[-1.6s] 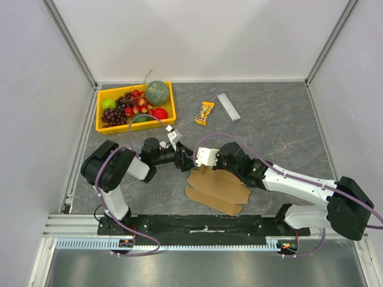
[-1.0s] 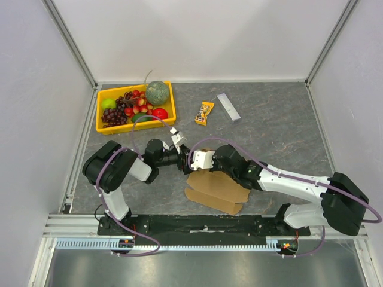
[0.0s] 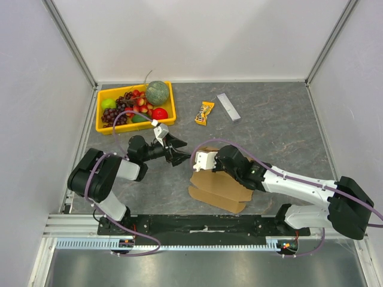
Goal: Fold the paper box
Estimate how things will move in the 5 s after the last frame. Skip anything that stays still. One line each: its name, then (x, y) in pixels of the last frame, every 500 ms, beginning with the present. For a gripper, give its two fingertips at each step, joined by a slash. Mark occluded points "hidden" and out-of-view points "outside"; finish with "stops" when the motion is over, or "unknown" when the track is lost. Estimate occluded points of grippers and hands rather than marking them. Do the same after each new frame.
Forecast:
brown cardboard box blank: (224, 181) (225, 180) (226, 180) (227, 180) (225, 181) (222, 180) (221, 180) (218, 181) (217, 181) stops
robot's left gripper: (187, 144)/(192, 155) (181, 143)/(188, 150) (190, 148)/(196, 156) (194, 152)/(199, 161) (199, 156)/(204, 166) (200, 156)/(206, 165) (197, 158)/(205, 167) (196, 156)/(204, 164) stops
robot's right gripper: (222, 151)/(222, 151) (222, 152)/(222, 152) (222, 151)/(222, 151) (222, 151)/(222, 151) (220, 151)/(220, 151) (217, 153)/(217, 153) (216, 154)/(216, 154) (215, 154)/(215, 154) (216, 156)/(216, 156) (214, 160)/(214, 159) (211, 165)/(212, 160)

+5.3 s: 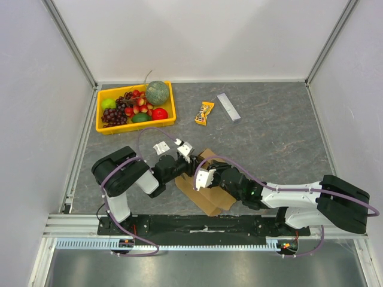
brown cardboard box blank: (214, 184) (215, 184) (216, 184) (216, 184) (219, 184) (221, 183) stops
robot's left gripper: (201, 158)/(205, 161) (205, 158)/(208, 161) (205, 158)/(211, 162) (208, 158)/(210, 159) (211, 159)/(211, 159) (206, 163)/(210, 167) (205, 165)/(210, 169) (206, 165)/(211, 170) (206, 165)/(211, 171) (203, 158)/(211, 166) (191, 155)/(200, 163)
robot's right gripper: (209, 166)/(211, 161) (208, 168)/(210, 163) (207, 170)/(210, 164) (207, 170)/(210, 164) (207, 171)/(209, 165) (207, 171)/(211, 164) (219, 148)/(220, 147) (219, 151)/(219, 151) (215, 155)/(215, 155) (215, 154)/(215, 154) (231, 147)/(234, 146)

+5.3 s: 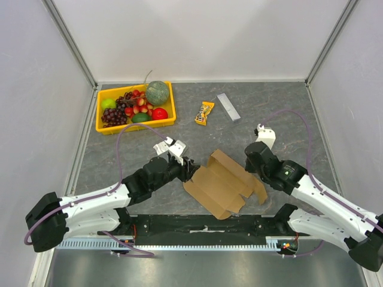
brown cardboard box blank: (223, 184) (223, 184) (220, 184) (213, 184) (205, 184) (198, 185) (197, 184) (197, 184) (197, 184) (196, 180) (196, 178)
robot's left gripper: (194, 161)/(199, 165) (198, 167)/(198, 167) (199, 169)/(199, 169) (193, 166)/(193, 166) (185, 165)/(185, 165) (187, 165)/(187, 165) (185, 161)/(185, 161) (182, 160)/(182, 160) (180, 160)/(180, 160) (181, 161)/(181, 161) (182, 151)/(182, 151)
robot's right gripper: (247, 160)/(248, 160) (255, 174)/(255, 174) (250, 178)/(250, 178) (235, 167)/(235, 167) (216, 159)/(216, 159) (220, 152)/(220, 152) (204, 185)/(209, 182) (193, 201)/(206, 194) (192, 200)/(204, 195) (191, 192)/(202, 188) (193, 188)/(203, 182)

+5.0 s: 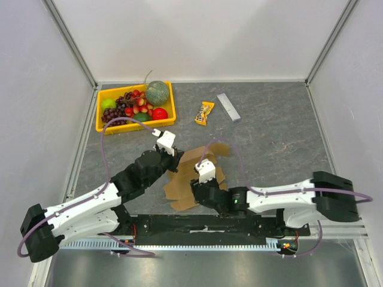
robot's left gripper: (183, 151)/(183, 151) (187, 150)/(187, 150) (189, 154)/(189, 154) (189, 155)/(189, 155) (189, 157)/(189, 157) stops
robot's right gripper: (192, 188)/(203, 183) (223, 151)/(227, 151) (222, 155)/(223, 154) (222, 159)/(222, 159) (219, 160)/(219, 160) (213, 160)/(213, 160) (208, 164)/(208, 164) (205, 164)/(205, 164) (213, 157)/(213, 157) (208, 160)/(208, 160) (210, 158)/(210, 158)

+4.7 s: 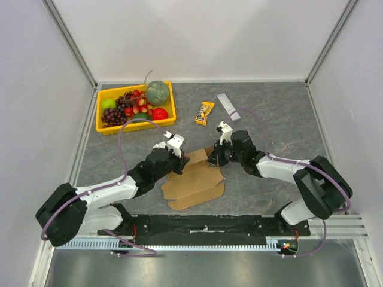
robot's right gripper: (206, 159)/(206, 159) (214, 159)/(214, 159) (209, 163)/(209, 163) (204, 165)/(204, 165) (217, 148)/(226, 143) (223, 154)/(232, 147) (221, 152)/(226, 148) (220, 152)/(221, 151) (215, 149)/(215, 149) (214, 150)/(215, 150) (218, 152)/(218, 151)

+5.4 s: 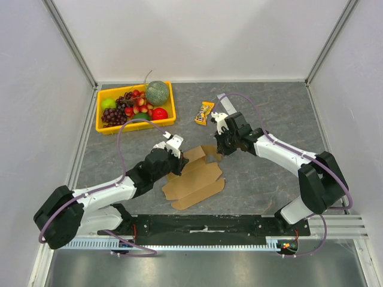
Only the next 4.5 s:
brown cardboard box blank: (194, 178) (194, 175) (193, 175) (190, 176) (189, 178) (189, 179) (188, 181) stops
robot's right gripper: (218, 151)/(218, 151) (216, 147)/(216, 147) (214, 149)/(214, 149) (211, 152)/(211, 152) (209, 155)/(209, 155) (209, 156)/(209, 156) (205, 159)/(205, 159) (199, 163)/(199, 163) (200, 165)/(204, 163) (208, 144)/(212, 142)

